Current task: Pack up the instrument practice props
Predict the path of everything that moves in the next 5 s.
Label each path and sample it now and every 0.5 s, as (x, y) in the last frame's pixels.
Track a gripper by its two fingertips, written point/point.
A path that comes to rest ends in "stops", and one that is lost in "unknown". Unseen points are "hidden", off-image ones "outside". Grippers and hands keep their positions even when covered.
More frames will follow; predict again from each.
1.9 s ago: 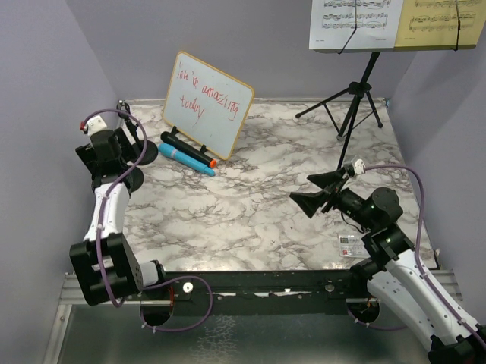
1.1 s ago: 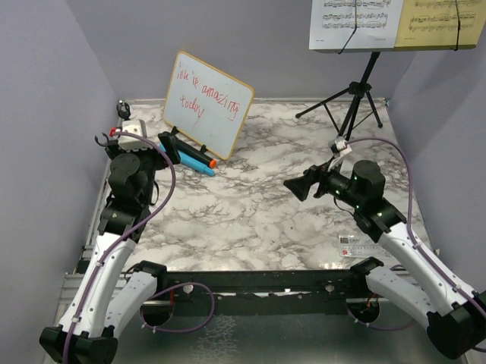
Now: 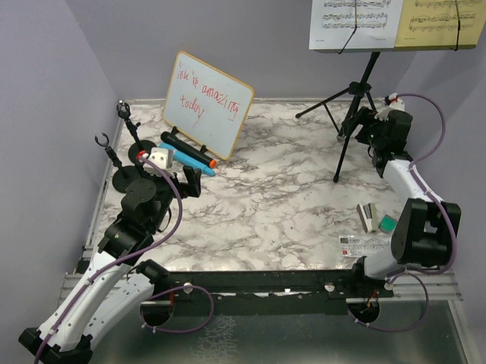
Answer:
black music stand: (367, 79) (364, 80) (355, 86) (347, 91) (343, 94) (340, 97) (339, 98) (339, 98) (339, 98) (346, 102) (357, 106)
white sheet of music: (355, 21) (351, 23) (336, 29) (326, 34) (323, 38) (321, 42) (320, 43) (320, 43) (320, 43) (327, 47) (339, 50)
yellow sheet of music: (443, 20) (440, 22) (428, 27) (420, 30) (417, 33) (414, 35) (414, 36) (414, 36) (414, 36) (422, 39) (435, 42)
robot's left gripper: (171, 165)/(201, 170) (171, 166)/(201, 170) (172, 166)/(202, 170) (174, 166)/(203, 171) (176, 167)/(205, 172) (180, 165)/(208, 171) (195, 153)/(222, 160) (204, 146)/(230, 152) (199, 150)/(225, 157) (198, 151)/(224, 157) (202, 151)/(227, 159)
robot's right gripper: (344, 122)/(362, 128) (342, 119)/(348, 120) (335, 130)/(338, 130) (315, 147)/(317, 146) (316, 152)/(318, 151) (320, 155)/(327, 153) (327, 152)/(345, 153) (324, 159)/(344, 161) (319, 156)/(332, 157) (328, 162)/(332, 162) (337, 169)/(342, 170)

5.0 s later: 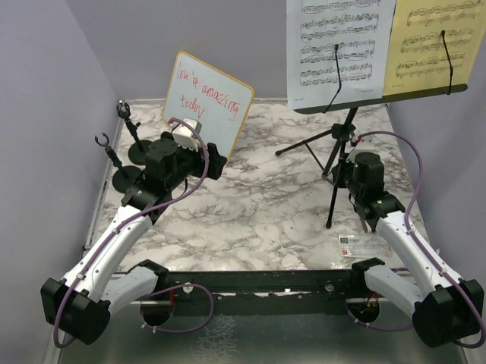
white sheet of music: (339, 50) (342, 52) (342, 52) (342, 52) (342, 52) (334, 51) (329, 53) (329, 54) (327, 54) (321, 51) (297, 51)
robot's left gripper: (201, 151)/(226, 159) (211, 141)/(235, 150) (229, 123)/(250, 130) (253, 99)/(271, 108) (279, 86)/(296, 97) (296, 86)/(312, 97) (290, 80)/(303, 90) (292, 79)/(300, 86) (300, 78)/(306, 83) (303, 79)/(303, 79) (277, 82)/(278, 82)
robot's right gripper: (336, 168)/(340, 168) (334, 169)/(354, 173) (335, 151)/(357, 145) (334, 119)/(353, 110) (326, 87)/(341, 82) (332, 79)/(336, 78) (330, 77)/(332, 76) (329, 76)/(330, 76) (327, 77)/(328, 77) (330, 80)/(331, 79) (333, 78)/(335, 78)

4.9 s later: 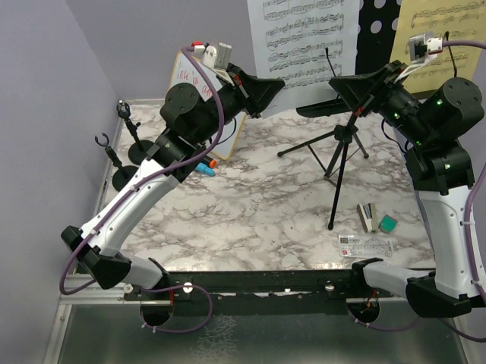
white sheet of music: (305, 51) (243, 56) (212, 81) (189, 91) (166, 146) (175, 192) (177, 199) (182, 198) (182, 199) (182, 199) (185, 200)
robot's left gripper: (281, 79)/(282, 80) (233, 90)/(233, 90) (209, 113)/(209, 113) (208, 131)/(208, 131) (196, 156)/(196, 156) (186, 194)/(186, 194) (190, 207)/(190, 207) (196, 214)/(196, 214) (195, 216)/(195, 213) (196, 220)/(195, 206) (204, 222)/(208, 201)
robot's right gripper: (333, 79)/(334, 78) (334, 77)/(336, 77) (331, 75)/(332, 75) (323, 83)/(338, 76) (324, 130)/(345, 116) (327, 147)/(348, 132) (329, 149)/(350, 133) (330, 147)/(351, 132) stops

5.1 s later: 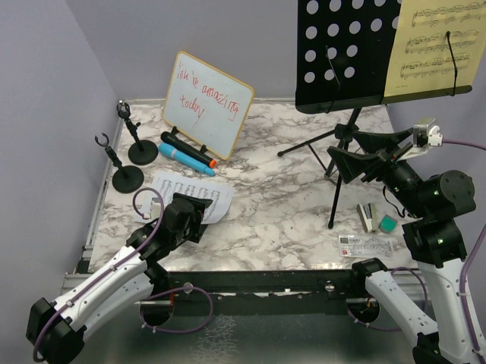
black music stand: (359, 108) (359, 108) (359, 108) (359, 108) (359, 107) (356, 105) (341, 95) (329, 85) (323, 83) stops
yellow sheet of music: (438, 44) (438, 44) (438, 44) (438, 44) (438, 44) (434, 44) (413, 44) (390, 43) (384, 43) stops
robot's left gripper: (206, 225)/(211, 202) (197, 232)/(211, 212) (205, 204)/(229, 200) (197, 168)/(222, 171) (197, 167)/(223, 174) (197, 168)/(223, 175) (193, 167)/(219, 173) (190, 167)/(217, 173) (191, 168)/(218, 173) stops
robot's right gripper: (331, 145)/(354, 131) (329, 144)/(353, 132) (331, 162)/(358, 152) (322, 171)/(343, 169) (333, 156)/(354, 157) (334, 162)/(339, 163) (309, 154)/(313, 155) (293, 145)/(296, 147) (283, 142)/(293, 149) (273, 164)/(293, 173) (254, 171)/(274, 178)

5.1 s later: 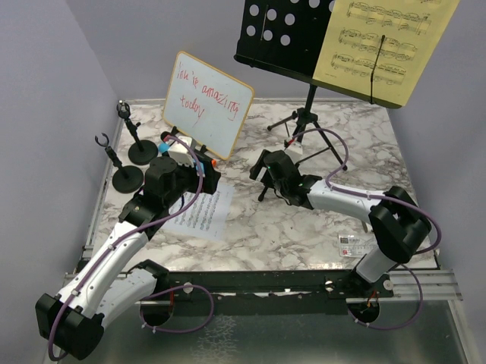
black music stand: (322, 82) (314, 80) stops
yellow sheet of music: (380, 44) (367, 45) (367, 45) (367, 45) (367, 45) (367, 45) (367, 45) (367, 45) (372, 45) (378, 45) (393, 45)
robot's left gripper: (194, 168)/(220, 174) (196, 168)/(221, 173) (209, 166)/(232, 172) (238, 140)/(262, 149) (266, 98)/(290, 109) (298, 63)/(321, 73) (333, 62)/(350, 70) (352, 63)/(365, 69) (360, 68)/(364, 70) (362, 69)/(362, 69) (357, 68)/(357, 68)
robot's right gripper: (251, 169)/(272, 177) (241, 164)/(264, 171) (275, 156)/(298, 163) (348, 146)/(368, 161) (392, 105)/(413, 122) (390, 79)/(417, 81) (382, 66)/(403, 65) (381, 62)/(401, 59) (381, 58)/(399, 55) (384, 53)/(399, 51) (404, 52)/(413, 52)

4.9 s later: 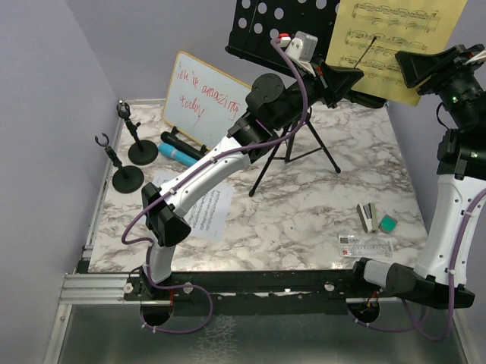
yellow sheet of music: (390, 45) (412, 49) (440, 59) (443, 77) (435, 117) (394, 147) (346, 171) (333, 178) (330, 180) (327, 182) (326, 184)
robot's left gripper: (357, 68)/(358, 69) (355, 66)/(355, 66) (349, 64)/(350, 65) (335, 61)/(348, 64) (318, 60)/(348, 68) (280, 100)/(306, 119) (251, 161)/(275, 177) (270, 175)/(287, 202) (302, 186)/(311, 216) (314, 179)/(324, 203) (318, 185)/(320, 189)
robot's right gripper: (401, 52)/(412, 52) (421, 58)/(423, 58) (458, 70)/(458, 70) (458, 97)/(458, 98) (443, 122)/(444, 122) (390, 144)/(390, 145) (355, 159)/(355, 159) (342, 165)/(342, 165) (339, 167)/(339, 167) stops

